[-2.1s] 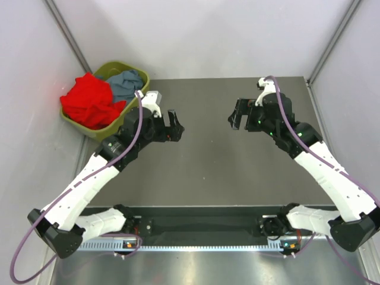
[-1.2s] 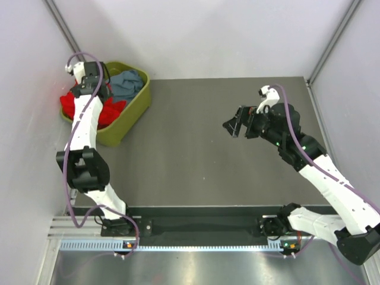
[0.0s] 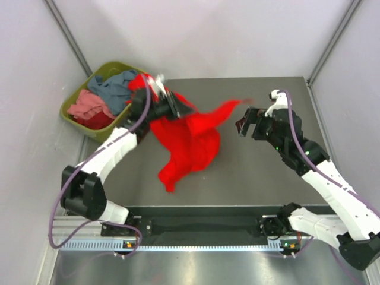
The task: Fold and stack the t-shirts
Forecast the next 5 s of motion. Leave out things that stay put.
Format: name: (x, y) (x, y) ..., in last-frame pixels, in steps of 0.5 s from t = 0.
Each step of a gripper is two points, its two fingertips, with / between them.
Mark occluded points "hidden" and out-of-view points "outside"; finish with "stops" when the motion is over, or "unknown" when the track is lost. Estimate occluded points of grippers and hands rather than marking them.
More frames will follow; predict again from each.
red t-shirt: (186, 134) (186, 144) (186, 144) (188, 143) (207, 134) (209, 135) (209, 135) (209, 135) (209, 135) (210, 135) (214, 128)
robot's left gripper: (194, 109)/(195, 109) (177, 156)/(186, 153) (160, 172)/(170, 170) (167, 178)/(167, 178) (209, 178)/(209, 178) (203, 146)/(210, 145) (170, 131)/(179, 130) (176, 132)/(184, 133) (181, 133)/(185, 134) (185, 126)/(185, 126) (176, 88)/(176, 88)
robot's right gripper: (238, 122)/(259, 124) (236, 139)/(253, 143) (232, 137)/(243, 141) (240, 127)/(240, 127) (260, 81)/(266, 83) (238, 136)/(247, 139) (228, 173)/(235, 179) (223, 180)/(229, 183) (221, 186)/(228, 188) (225, 185)/(225, 185) (249, 140)/(249, 140)

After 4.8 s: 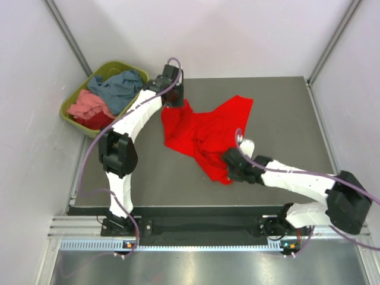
red t-shirt: (210, 134) (221, 119) (228, 125) (240, 104) (252, 82) (256, 90) (245, 128) (226, 150) (221, 151) (221, 148) (221, 153)
robot's left gripper: (181, 107)/(181, 107) (164, 78)/(164, 78) (139, 86)/(139, 86) (173, 83)/(173, 83) (176, 34)/(176, 34) (154, 41)/(154, 41) (120, 55)/(120, 55) (153, 67)/(153, 67) (175, 92)/(175, 92) (178, 83)/(178, 83) (177, 93)/(177, 93)
robot's right gripper: (232, 173)/(232, 173) (277, 112)/(277, 112) (326, 117)/(326, 117) (284, 83)/(284, 83) (353, 15)/(353, 15) (379, 50)/(379, 50) outside (343, 56)/(343, 56) (292, 84)/(292, 84) (288, 96)/(288, 96) (292, 117)/(292, 117)

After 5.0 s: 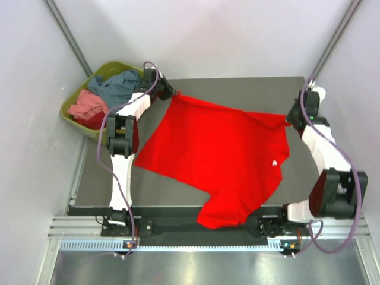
red t-shirt: (221, 153) (219, 156) (218, 158) (217, 159) (217, 160) (217, 160) (217, 160) (219, 156) (224, 152) stops
robot's left gripper: (177, 93)/(177, 93) (172, 98)/(172, 98) (167, 110)/(167, 110) (165, 112)/(165, 112) (163, 115)/(163, 115) (156, 120)/(161, 118) (169, 119)/(174, 117) (172, 121)/(177, 118) (169, 115)/(174, 112) (165, 119)/(171, 117) (161, 121)/(167, 119)
robot's right gripper: (292, 118)/(292, 118) (286, 141)/(286, 141) (279, 151)/(279, 151) (273, 163)/(273, 163) (275, 161)/(275, 161) (269, 164)/(273, 166) (276, 147)/(281, 149) (276, 137)/(279, 138) (273, 107)/(276, 108) (289, 122)/(293, 124) (284, 139)/(288, 141)

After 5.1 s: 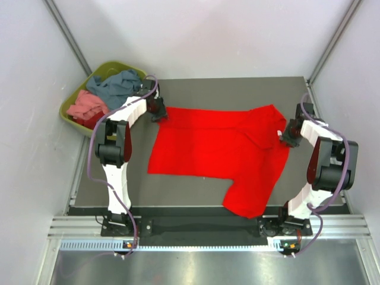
robot's left gripper: (161, 121)/(167, 119) (162, 121)/(166, 120) (159, 123)/(164, 121) (155, 124)/(162, 122) (157, 123)/(161, 122) (161, 123)/(161, 123) (159, 132)/(160, 132) (169, 113)/(171, 112) (171, 116)/(173, 115) (176, 113)/(178, 112) (172, 108)/(175, 108)
robot's right gripper: (282, 143)/(286, 145) (278, 145)/(281, 147) (277, 146)/(279, 147) (284, 140)/(284, 140) (291, 134)/(291, 134) (295, 134)/(295, 134) (290, 154)/(290, 154) (283, 130)/(289, 133) (277, 118)/(283, 119) (277, 111)/(281, 111) (279, 109)/(279, 109)

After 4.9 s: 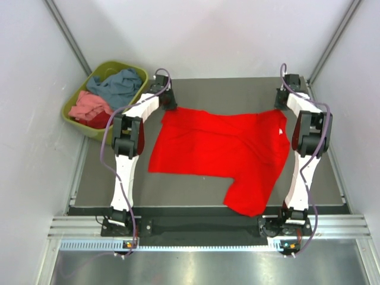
robot's left gripper: (173, 109)/(176, 108) (170, 106)/(172, 105) (175, 108)/(179, 106) (175, 126)/(179, 125) (172, 134)/(176, 133) stops
robot's right gripper: (279, 109)/(279, 109) (281, 99)/(281, 99) (279, 104)/(282, 105) (253, 140)/(254, 140) (257, 141)/(258, 141) (259, 139)/(262, 139) (257, 137)/(261, 137) (258, 137)/(258, 137) (261, 135)/(261, 135) (265, 128)/(267, 128) (256, 133)/(257, 133)

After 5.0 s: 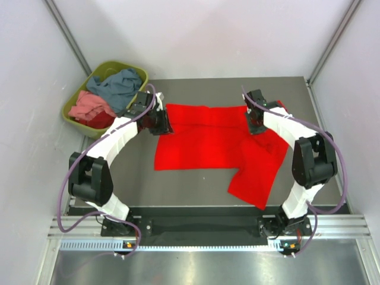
robot's left gripper: (169, 133)/(173, 132) (169, 133)/(173, 132) (169, 133)/(173, 132) (169, 133)/(173, 132) (168, 133)/(172, 132) (168, 133)/(172, 132) (168, 133)/(172, 132) (168, 133)/(172, 132) (196, 137)/(201, 136) (237, 140)/(241, 138) (250, 142)/(254, 140)
robot's right gripper: (256, 133)/(257, 133) (255, 141)/(255, 141) (261, 140)/(263, 139) (262, 140)/(262, 140) (261, 140)/(261, 140) (254, 140)/(254, 140) (254, 140)/(254, 140) (252, 138)/(252, 138) (270, 138)/(273, 140) (271, 142)/(275, 144) (269, 145)/(273, 147)

